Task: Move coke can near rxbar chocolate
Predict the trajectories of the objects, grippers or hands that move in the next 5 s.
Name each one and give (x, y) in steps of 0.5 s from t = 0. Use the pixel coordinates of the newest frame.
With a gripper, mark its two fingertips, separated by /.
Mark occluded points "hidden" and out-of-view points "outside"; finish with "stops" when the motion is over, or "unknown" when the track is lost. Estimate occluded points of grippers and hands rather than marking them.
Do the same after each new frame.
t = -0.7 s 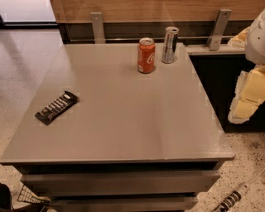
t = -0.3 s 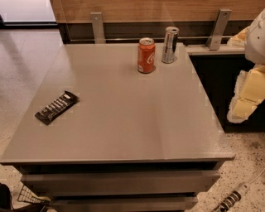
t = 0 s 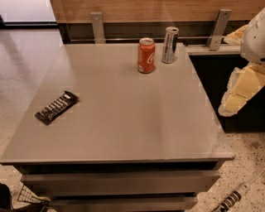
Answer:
robot gripper: (223, 112)/(225, 40) (187, 91)/(206, 32) (166, 80)/(195, 30) (153, 74)/(188, 31) (148, 72)/(185, 31) (147, 72)/(182, 37) (145, 72)/(179, 42) (141, 71)/(170, 43) (137, 68)/(161, 45) (135, 64)/(151, 48) (135, 61)/(145, 51)

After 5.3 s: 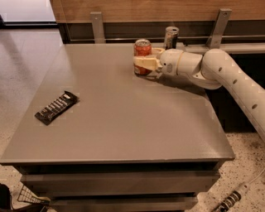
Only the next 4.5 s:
red coke can: (142, 57) (141, 57) (141, 57) (134, 59) (117, 71) (96, 84) (77, 96) (72, 101) (72, 101) (73, 98)
robot gripper: (135, 61)/(143, 51) (134, 61)/(142, 51) (133, 61)/(141, 51) (125, 65)/(134, 52) (107, 79)/(117, 64) (86, 93)/(96, 76) (67, 104)/(77, 86) (62, 109)/(72, 91) (61, 109)/(72, 91) (63, 106)/(73, 89)

